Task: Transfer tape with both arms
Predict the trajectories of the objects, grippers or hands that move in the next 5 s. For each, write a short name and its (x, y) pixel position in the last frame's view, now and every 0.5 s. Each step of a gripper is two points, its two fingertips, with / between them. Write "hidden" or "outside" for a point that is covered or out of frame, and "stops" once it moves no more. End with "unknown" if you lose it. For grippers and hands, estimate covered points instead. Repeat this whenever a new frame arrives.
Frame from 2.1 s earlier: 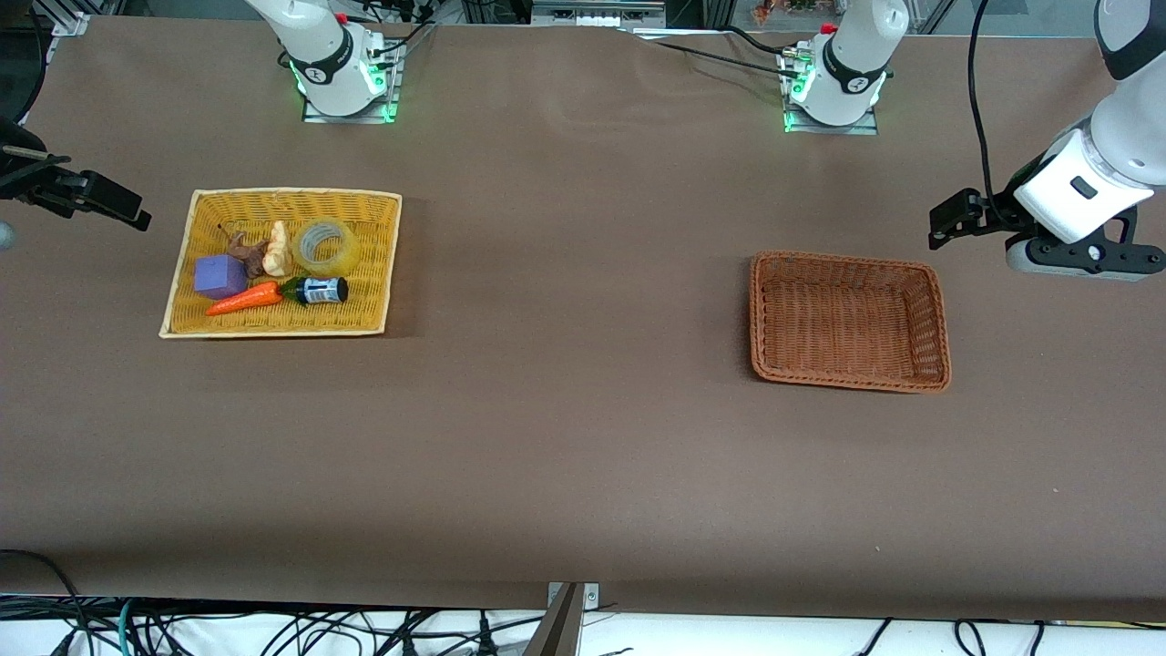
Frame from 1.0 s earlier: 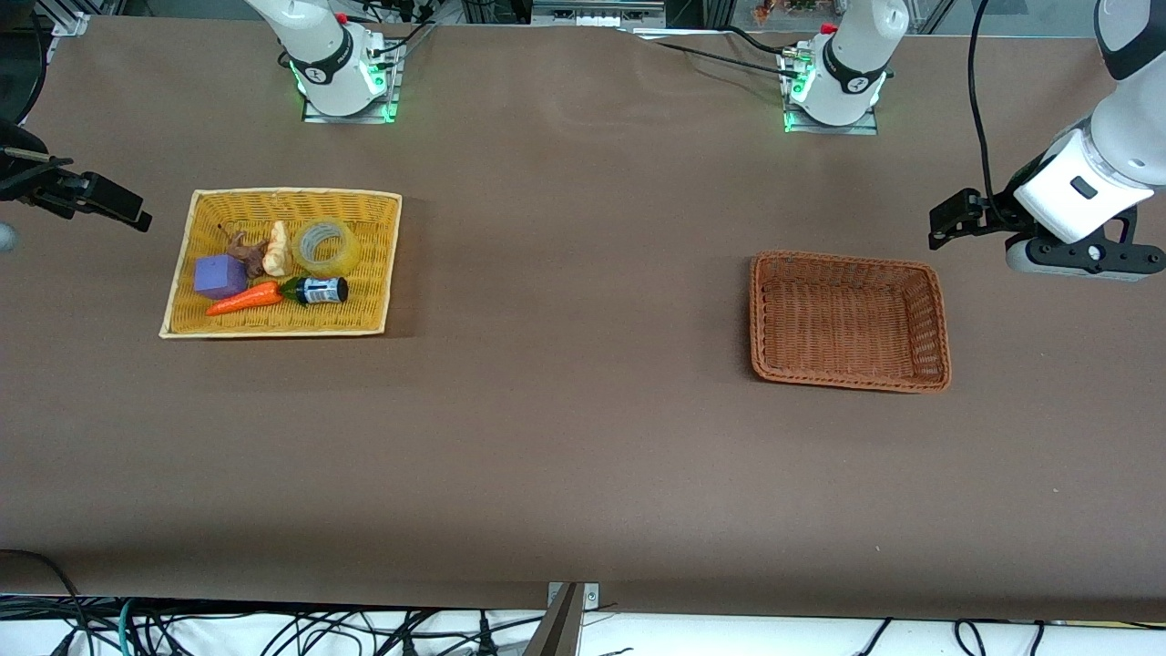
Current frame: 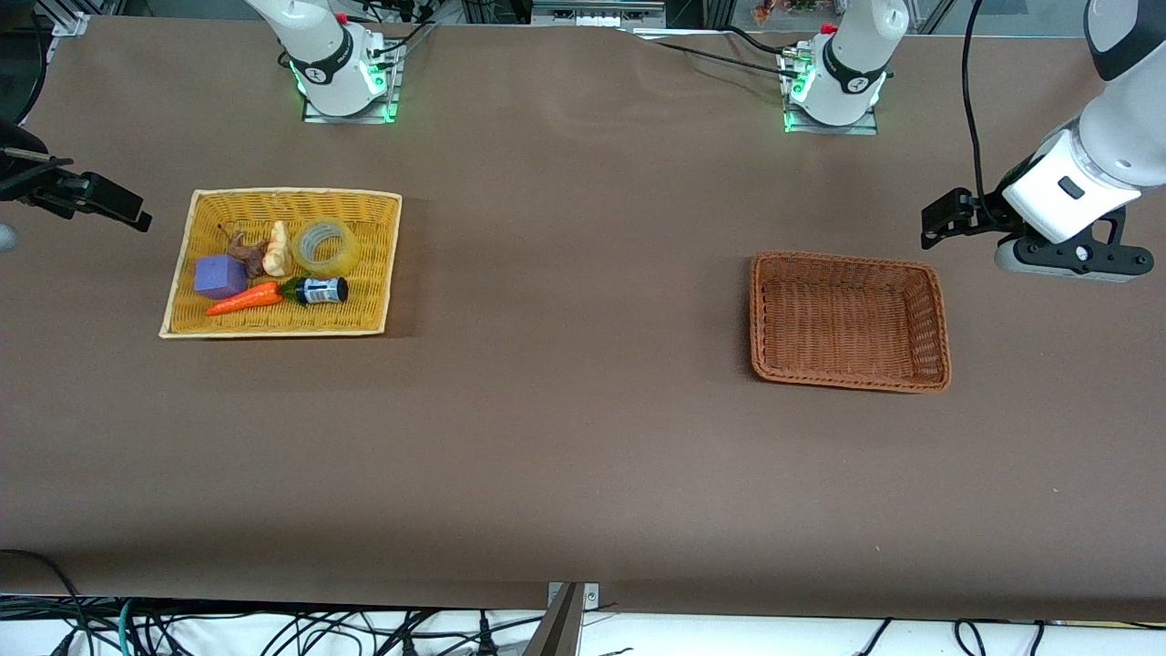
robot's right gripper: (75, 212)/(145, 224) (82, 219)/(150, 231) (137, 261)/(199, 271) (282, 267)/(330, 281) (314, 255)/(359, 268) (328, 248)/(372, 259) (333, 245)/(376, 255) (340, 248)/(377, 253) (355, 250)/(365, 251) (333, 256)/(345, 258) (421, 236)/(433, 239)

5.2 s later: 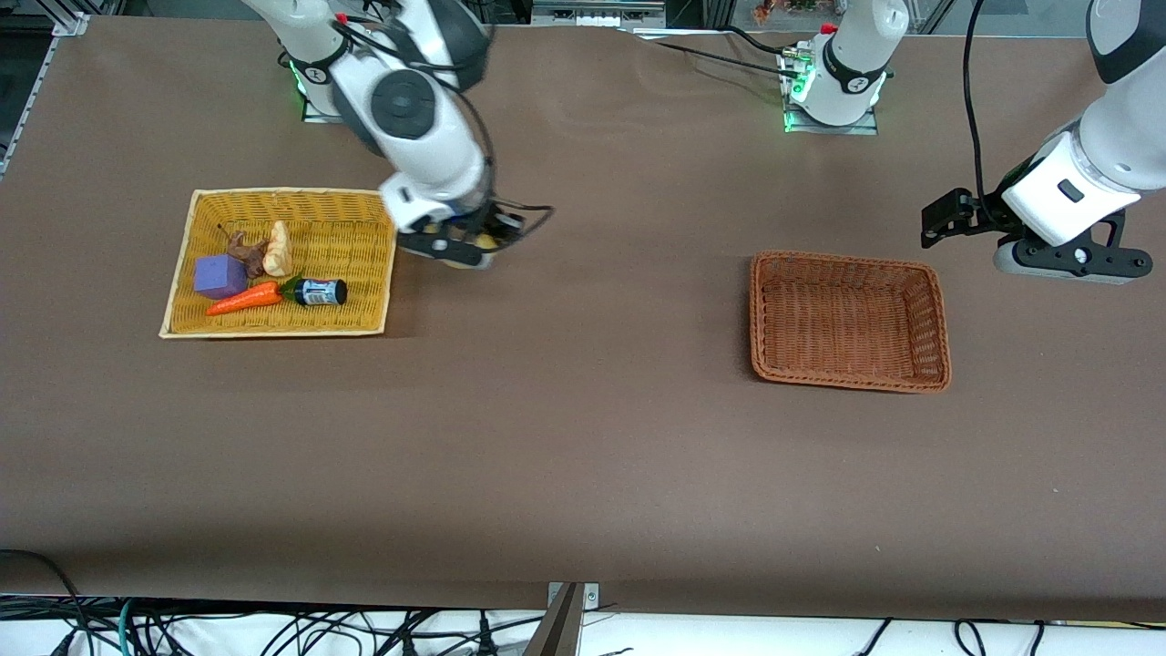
yellow tape roll: hidden hidden hidden hidden hidden hidden hidden (574, 292) (576, 288) (577, 288) (669, 300)
robot's left gripper: (926, 240)/(996, 247) (927, 240)/(997, 248) (924, 236)/(994, 244) (913, 241)/(981, 248) (880, 223)/(946, 235) (768, 257)/(823, 272) (605, 262)/(655, 271) (570, 265)/(615, 271) (579, 284)/(614, 289) (595, 290)/(606, 291) (695, 300)/(708, 300)
robot's right gripper: (482, 239)/(494, 242) (572, 270)/(582, 273) (603, 288)/(613, 291) (593, 294)/(608, 298) (567, 296)/(615, 305) (368, 336)/(430, 330) (186, 320)/(259, 316) (36, 252)/(119, 258) (20, 210)/(100, 215) (29, 212)/(107, 216) (35, 213)/(112, 216)

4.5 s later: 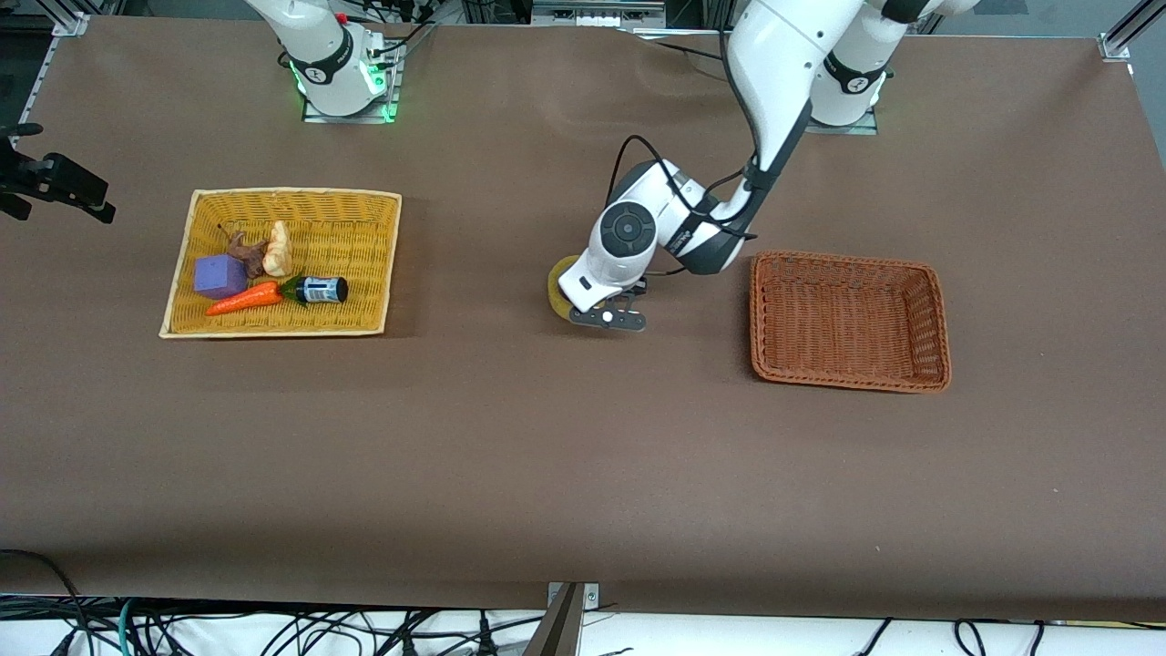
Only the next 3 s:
yellow tape roll: (578, 288) (673, 301) (775, 310) (816, 311) (808, 305) stops
robot's left gripper: (596, 290)/(607, 292) (700, 300)/(713, 300) (808, 316)/(820, 319) (821, 307)/(836, 312) (840, 304)/(895, 321) (917, 244)/(988, 258) (922, 226)/(995, 237)

